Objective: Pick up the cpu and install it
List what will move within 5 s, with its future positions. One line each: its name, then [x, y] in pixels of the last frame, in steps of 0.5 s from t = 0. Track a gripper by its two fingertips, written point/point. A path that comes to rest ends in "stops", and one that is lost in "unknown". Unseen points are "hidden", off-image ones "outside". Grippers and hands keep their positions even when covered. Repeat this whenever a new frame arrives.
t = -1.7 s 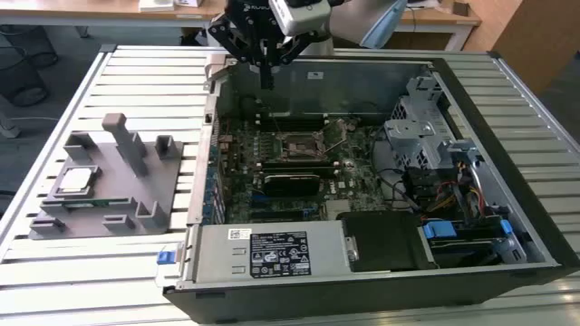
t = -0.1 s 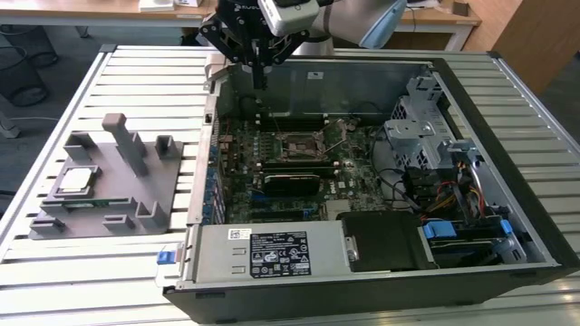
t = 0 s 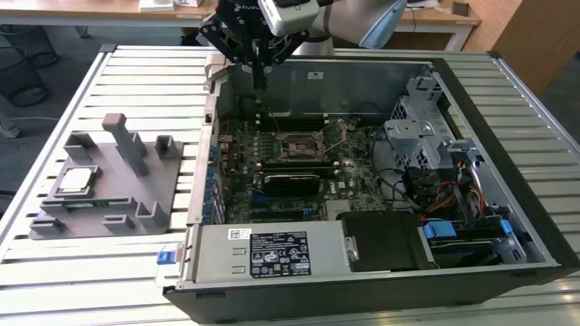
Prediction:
gripper: [260, 99]/[259, 99] [257, 99]/[257, 99] [255, 99]/[254, 99] [253, 100]/[252, 100] [251, 100]/[250, 100] [248, 100]/[248, 100] [246, 100]/[246, 100] [244, 101]/[243, 101] [242, 101]/[241, 101] stops

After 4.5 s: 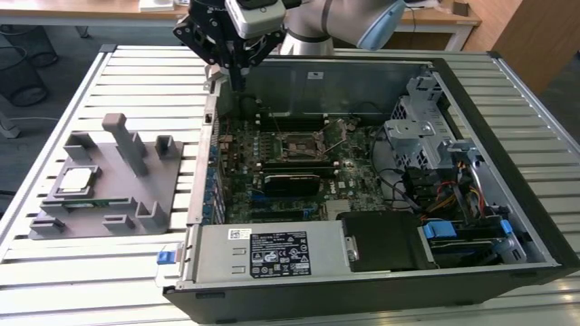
gripper: [240, 101]/[239, 101] [238, 102]/[238, 102] [236, 102]/[236, 102] [234, 102]/[234, 102] [233, 102]/[232, 102] [231, 103]/[230, 103] [229, 103]/[229, 103] [227, 103]/[227, 103] [225, 104]/[224, 104] stops

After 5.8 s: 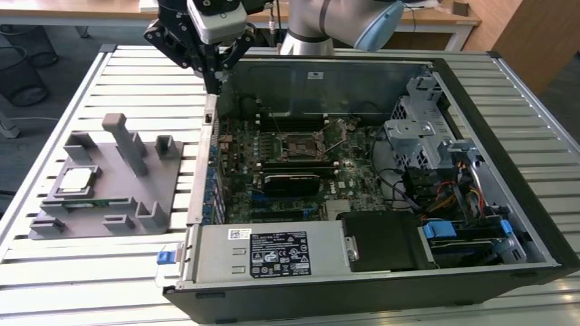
gripper: [217, 105]/[216, 105] [214, 105]/[213, 105] [210, 105]/[210, 105] [207, 106]/[206, 106] [203, 106]/[203, 106] [199, 106]/[199, 106] [197, 107]/[196, 107] [191, 107]/[191, 107] [183, 108]/[183, 108] [177, 109]/[177, 109] [170, 110]/[170, 110]

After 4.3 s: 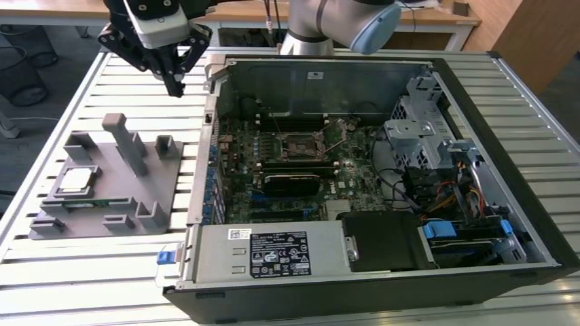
gripper: [180, 109]/[180, 109] [173, 109]/[172, 109] [166, 110]/[166, 110] [161, 113]/[161, 113] [152, 114]/[151, 114] [144, 115]/[143, 115] [139, 116]/[139, 116] [135, 117]/[135, 117] [132, 117]/[132, 117] [129, 118]/[128, 118] [125, 119]/[124, 119]

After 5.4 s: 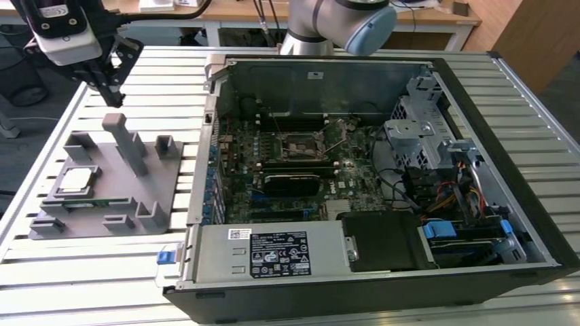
gripper: [121, 120]/[121, 120] [114, 120]/[114, 120] [107, 122]/[107, 122] [103, 125]/[102, 125] [102, 126]/[101, 126] [91, 128]/[90, 128] [79, 129]/[79, 129] [76, 130]/[75, 130] [70, 130]/[70, 130] [61, 131]/[60, 131] [52, 133]/[52, 133]

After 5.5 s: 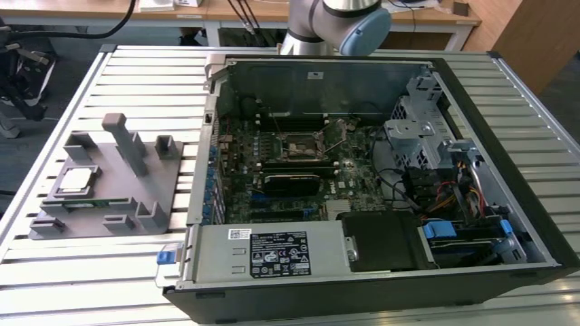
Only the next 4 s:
gripper: [45, 134]/[44, 134] [41, 135]/[41, 135] [40, 135]/[39, 135] [40, 136]/[40, 136] [40, 137]/[40, 137] [42, 138]/[41, 138] [44, 143]/[44, 143] [49, 147]/[42, 147] [59, 151]/[36, 151]

